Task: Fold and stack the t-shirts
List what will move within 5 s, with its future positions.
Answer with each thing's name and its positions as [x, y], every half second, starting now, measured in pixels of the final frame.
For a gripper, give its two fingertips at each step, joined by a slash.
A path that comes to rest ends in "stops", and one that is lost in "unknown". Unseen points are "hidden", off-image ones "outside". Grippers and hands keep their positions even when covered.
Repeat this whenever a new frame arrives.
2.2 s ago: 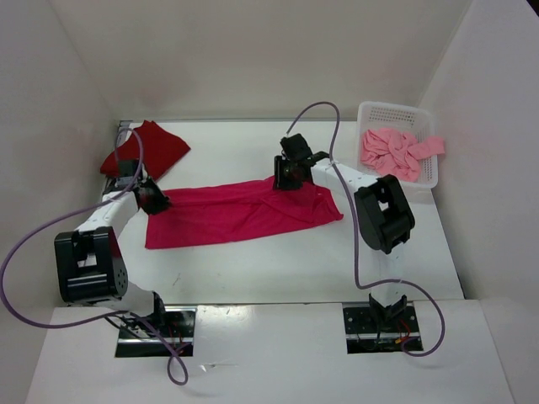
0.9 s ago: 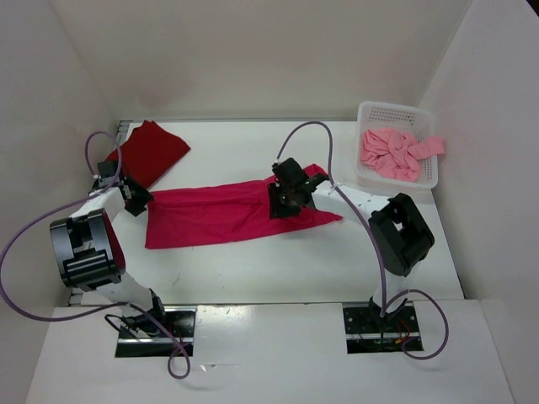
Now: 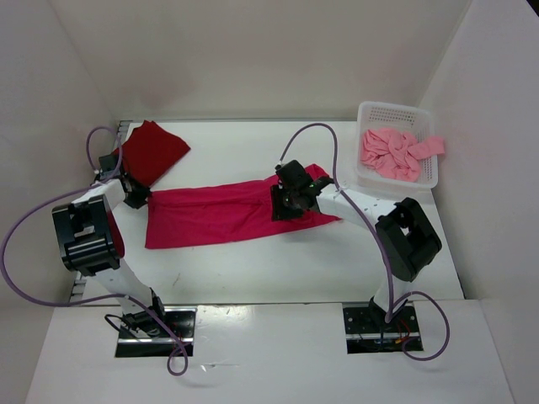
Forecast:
magenta t-shirt: [243, 211] [243, 211] [243, 211] [243, 211] [243, 211] [243, 211] [244, 213] [245, 214] [242, 209] [235, 201] [233, 199]
robot's left gripper: [147, 201]/[150, 197] [145, 207]/[153, 198] [149, 203]/[149, 203] [143, 190]/[144, 188] [139, 209]/[143, 205] [178, 199]/[179, 198] [175, 215]/[176, 214] [171, 191]/[172, 189] [163, 212]/[165, 209] [150, 222]/[159, 210] [176, 202]/[176, 202]
robot's right gripper: [273, 219]/[281, 218] [274, 217]/[283, 216] [274, 216]/[283, 215] [273, 215]/[282, 214] [276, 208]/[276, 208] [260, 193]/[260, 193] [262, 205]/[262, 205] [283, 185]/[284, 185] [309, 190]/[309, 190] [289, 156]/[289, 156] [269, 132]/[271, 133]

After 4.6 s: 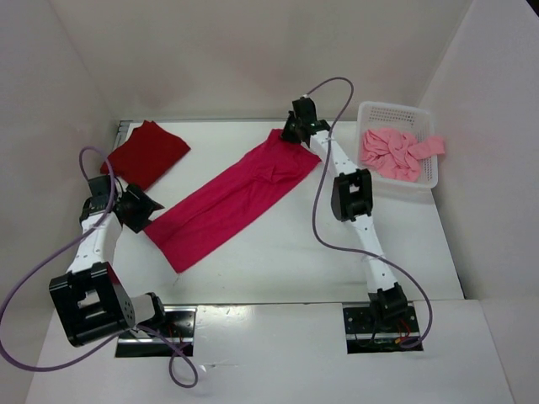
magenta t-shirt: [233, 199] [233, 199] [233, 199] [238, 203] [249, 212] [256, 217] [252, 214] [235, 206] stops
robot's left gripper: [152, 220]/[162, 207] [184, 192]/[184, 192] [186, 188]/[186, 188] [189, 197]/[190, 196] [213, 190]/[225, 185] [237, 169]/[245, 166] [252, 165]/[252, 165] [199, 167]/[208, 160] [193, 220]/[202, 214] [202, 255]/[212, 247] [213, 268]/[223, 263]
robot's right gripper: [279, 138]/[280, 138] [261, 146]/[261, 146] [217, 254]/[228, 255] [212, 240]/[212, 240] [262, 259]/[262, 259] [285, 254]/[291, 256] [285, 258]/[292, 260] [277, 257]/[290, 259] [263, 267]/[274, 268] [265, 274]/[268, 274] [277, 264]/[281, 265]

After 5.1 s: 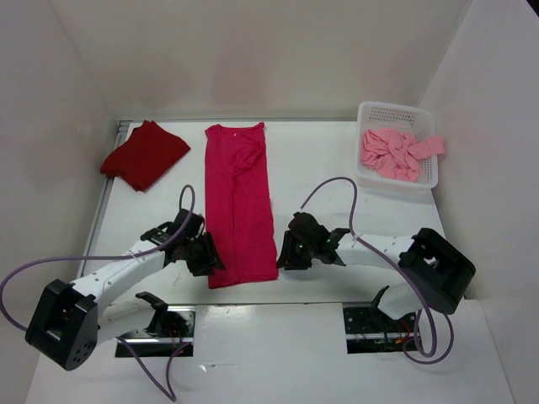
magenta t-shirt: [239, 206] [239, 206] [239, 206] [239, 206] [238, 201] [238, 188] [238, 174] [238, 174] [238, 175] [245, 192] [251, 202]
robot's left gripper: [215, 272]/[224, 268] [208, 275]/[217, 269] [206, 286]/[214, 279] [213, 286]/[213, 285] [215, 272]/[215, 272] [213, 210]/[213, 210] [208, 174]/[208, 174] [201, 166]/[209, 160] [234, 212]/[239, 208] [229, 232]/[234, 228] [230, 216]/[234, 214]
robot's right gripper: [277, 266]/[284, 267] [274, 270]/[283, 272] [272, 272]/[281, 273] [275, 274]/[277, 275] [276, 269]/[276, 269] [270, 192]/[270, 192] [268, 170]/[268, 170] [275, 175]/[275, 175] [261, 202]/[261, 202] [271, 226]/[271, 226] [280, 228]/[280, 228]

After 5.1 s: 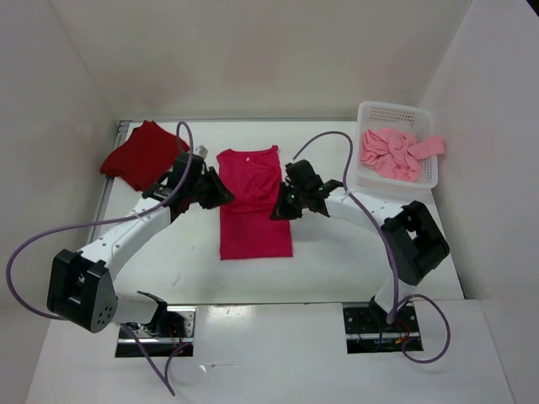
magenta t-shirt: [253, 205] [253, 205] [253, 205] [253, 205] [253, 205] [253, 205] [253, 205] [256, 207] [261, 205] [261, 186] [259, 178]
robot's left gripper: [232, 199]/[235, 198] [232, 201]/[232, 200] [224, 241]/[224, 240] [211, 261]/[225, 251] [217, 259]/[222, 255] [219, 256]/[219, 256] [222, 259]/[228, 255] [225, 260]/[225, 260] [218, 235]/[218, 235] [226, 165]/[226, 165] [219, 154]/[227, 147]
robot's right gripper: [271, 218]/[271, 218] [244, 218]/[244, 218] [238, 199]/[238, 199] [264, 212]/[269, 213] [290, 254]/[298, 256] [288, 254]/[289, 255] [290, 254]/[290, 254] [293, 256]/[293, 256] [297, 236]/[297, 236] [292, 162]/[292, 162] [283, 148]/[286, 149]

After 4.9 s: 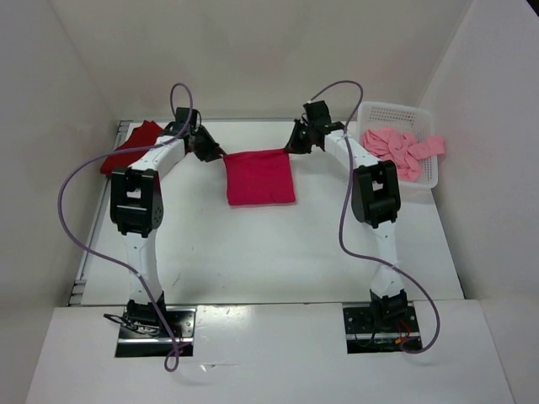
magenta t-shirt: [259, 178] [259, 178] [258, 181] [257, 183] [257, 183] [230, 172] [176, 150] [155, 149] stops
robot's left gripper: [221, 156]/[224, 154] [229, 150]/[235, 144] [240, 195]/[246, 190] [222, 185]/[237, 173] [221, 188]/[234, 180] [251, 178]/[251, 178] [185, 109]/[185, 109] [124, 183]/[133, 161] [146, 162]/[149, 157] [241, 210]/[242, 209] [243, 221]/[246, 221]
robot's right gripper: [285, 151]/[285, 151] [283, 144]/[283, 144] [269, 164]/[269, 164] [267, 153]/[269, 154] [282, 148]/[287, 150] [301, 176]/[307, 178] [304, 194]/[309, 196] [304, 193]/[313, 197] [336, 151]/[338, 152] [392, 116]/[395, 119] [388, 142]/[392, 155]

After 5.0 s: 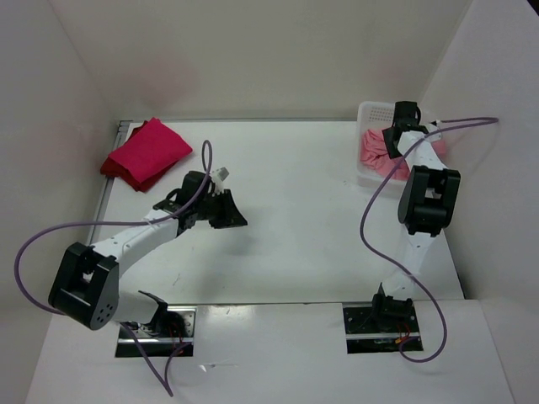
light pink t-shirt: [397, 153] [397, 153] [397, 154] [375, 118] [325, 103] [273, 222] [270, 233] [273, 234] [276, 234] [270, 200] [238, 173]
robot's left gripper: [243, 223]/[246, 222] [244, 228]/[247, 227] [240, 227]/[251, 224] [234, 211]/[250, 206] [189, 193]/[203, 179] [178, 195]/[193, 182] [229, 235]/[243, 234] [227, 231]/[247, 230] [245, 234]/[245, 234] [206, 158]/[206, 158] [173, 106]/[173, 106]
robot's right gripper: [388, 140]/[392, 153] [374, 147]/[376, 156] [372, 154]/[372, 154] [399, 82]/[399, 82] [336, 32]/[336, 32] [297, 169]/[302, 174] [311, 230]/[315, 233] [306, 232]/[316, 239] [311, 229]/[311, 229] [317, 157]/[317, 157] [329, 108]/[329, 108]

